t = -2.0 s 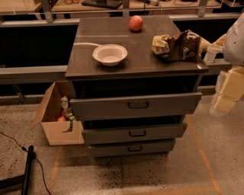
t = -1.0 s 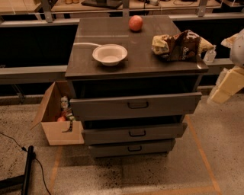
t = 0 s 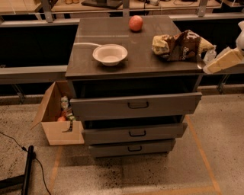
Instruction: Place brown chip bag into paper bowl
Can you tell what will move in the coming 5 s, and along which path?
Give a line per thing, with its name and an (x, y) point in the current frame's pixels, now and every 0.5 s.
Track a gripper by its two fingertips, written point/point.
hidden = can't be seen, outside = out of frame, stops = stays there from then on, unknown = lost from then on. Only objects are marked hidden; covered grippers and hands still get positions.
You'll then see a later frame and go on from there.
brown chip bag: (181, 46) (181, 46) (181, 46) (181, 46) (181, 46) (181, 46) (181, 44) (181, 42) (177, 38) (171, 33) (167, 28)
robot gripper: (205, 71)/(209, 64) (201, 69)/(205, 61) (193, 61)/(198, 51) (189, 59)/(195, 49) (186, 57)/(192, 46) (185, 56)/(191, 46) (188, 55)/(191, 50) (189, 53)/(191, 49) (185, 46)/(187, 43) (184, 35)/(185, 33) (179, 24)/(180, 22)

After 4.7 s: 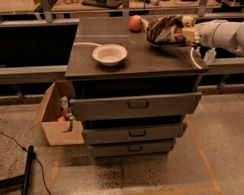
brown chip bag: (170, 31) (165, 26) (161, 22) (156, 17) (150, 13) (144, 12) (133, 16) (124, 20) (116, 22) (112, 26) (112, 36)
robot gripper: (182, 32)/(184, 30) (177, 21)/(178, 19) (171, 9)/(173, 7) (166, 1)/(168, 0) (163, 0)/(165, 0) (158, 0)/(160, 0) (149, 0)/(151, 0) (138, 0)/(140, 0) (129, 0)/(131, 0) (122, 2)/(124, 2) (118, 10)/(120, 7)

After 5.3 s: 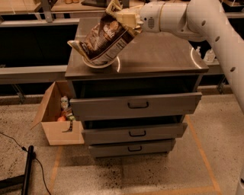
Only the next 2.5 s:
brown chip bag: (107, 38) (102, 41) (101, 41) (104, 42) (111, 45) (123, 55)
white paper bowl: (100, 58) (92, 60) (91, 60) (93, 59) (97, 57) (98, 59)
robot gripper: (116, 16)/(117, 13) (114, 22)/(116, 19) (115, 23)/(116, 19) (114, 25)/(117, 20) (109, 31)/(116, 25) (115, 32)/(122, 25)

